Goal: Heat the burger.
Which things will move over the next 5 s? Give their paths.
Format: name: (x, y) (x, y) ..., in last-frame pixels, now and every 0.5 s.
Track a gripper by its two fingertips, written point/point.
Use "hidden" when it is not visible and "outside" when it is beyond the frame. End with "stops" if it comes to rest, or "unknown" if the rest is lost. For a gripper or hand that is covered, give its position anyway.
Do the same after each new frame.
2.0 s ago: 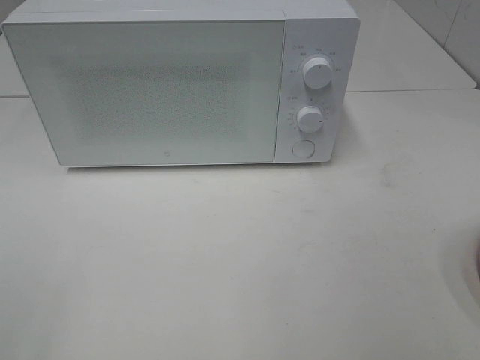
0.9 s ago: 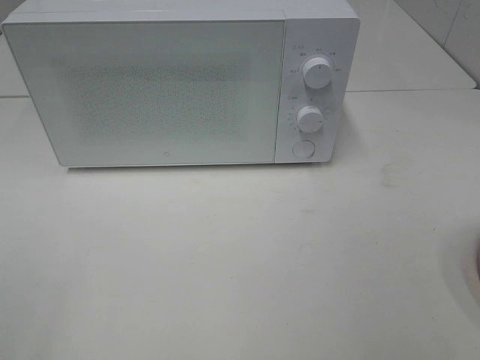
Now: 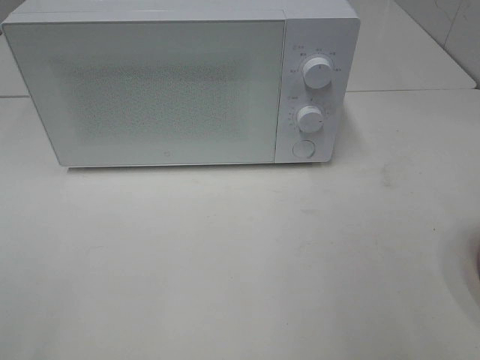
black robot gripper: outside outside outside outside outside (355, 120)/(361, 120) (317, 157)/(323, 157) (317, 150)/(323, 151) (337, 139)/(339, 146) (349, 157)/(349, 164) (346, 157)/(347, 164)

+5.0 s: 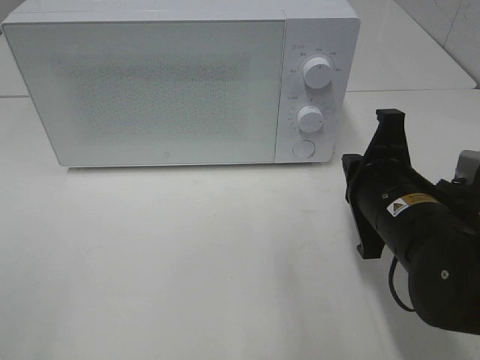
white microwave door: (155, 93) (155, 93) (155, 93) (155, 93) (155, 93) (155, 93) (155, 93) (155, 93) (155, 100) (121, 147) (91, 166)
black robot gripper: (346, 157)/(347, 164) (328, 157)/(328, 164) (310, 157)/(310, 164) (303, 151)/(304, 157) (300, 146)/(301, 152) stops

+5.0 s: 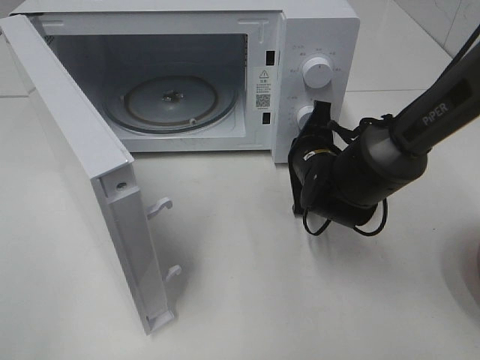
black robot gripper: (301, 146)/(301, 151) (300, 146)/(300, 152) (298, 151)/(299, 157) (298, 174)/(300, 180) (304, 198)/(308, 204) (337, 231)/(350, 232) (379, 259)/(411, 255) (427, 242)/(460, 237) (450, 246)/(478, 240) (457, 263)/(478, 252) (456, 274)/(478, 258)

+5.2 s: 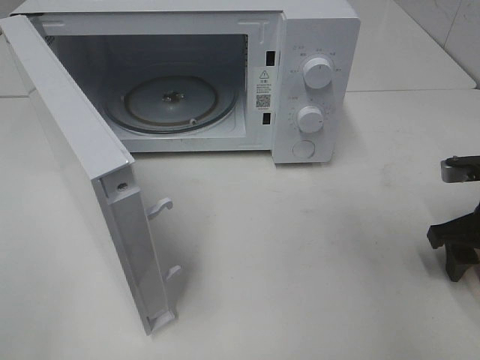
pink plate: (478, 261) hidden hidden hidden hidden (472, 204) (445, 197) (398, 187) (353, 183) (315, 178) (280, 178)
burger with lettuce and cheese: hidden hidden hidden hidden hidden hidden (450, 148) (391, 141) (337, 139) (290, 140) (250, 142)
black robot gripper: (453, 277)/(478, 259) outside outside outside outside outside (443, 235)/(439, 219) (412, 218)/(409, 202) (385, 209)/(381, 193) (359, 205)/(356, 190) (336, 207)/(335, 191)

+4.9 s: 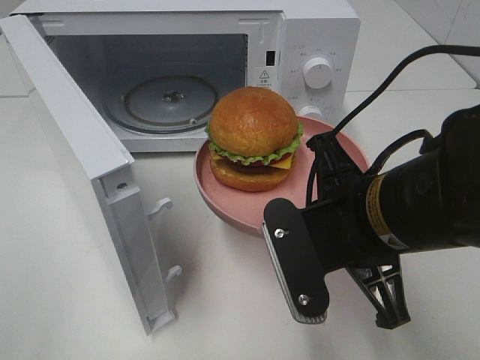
pink plate: (283, 176) (270, 183) (266, 193) (259, 191) (232, 173) (205, 151) (187, 134) (178, 125) (178, 114) (181, 102) (182, 97)
burger with lettuce and cheese: (253, 139) (234, 151) (232, 166) (222, 166) (199, 149) (177, 127) (165, 109) (157, 100) (158, 88) (162, 73) (163, 68)
black robot gripper: (337, 206)/(336, 191) (331, 208)/(330, 192) (336, 212)/(335, 197) (332, 210)/(331, 195) (302, 187)/(300, 173) (263, 162)/(262, 149) (234, 142)/(233, 130) (215, 132)/(214, 120) (204, 124)/(204, 112) (197, 114)/(196, 103) (191, 110)/(190, 99)

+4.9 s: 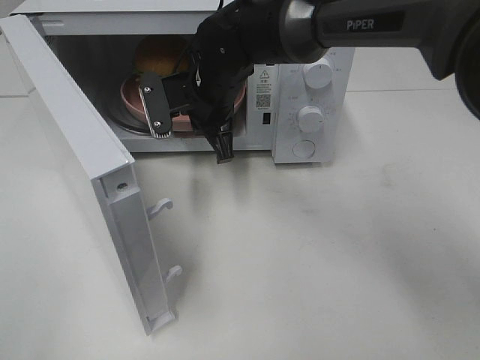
pink plate: (183, 98) (178, 94) (169, 88) (173, 96) stops
burger with lettuce and cheese: (164, 69) (160, 66) (152, 61) (155, 71) stops
black robot gripper: (192, 110)/(191, 100) (185, 106)/(184, 96) (180, 105)/(180, 94) (187, 124)/(186, 86) (196, 132)/(198, 68) (223, 150)/(226, 65) (250, 161)/(259, 64) (286, 177)/(314, 78) (349, 207)/(388, 121) (401, 223)/(438, 150) outside

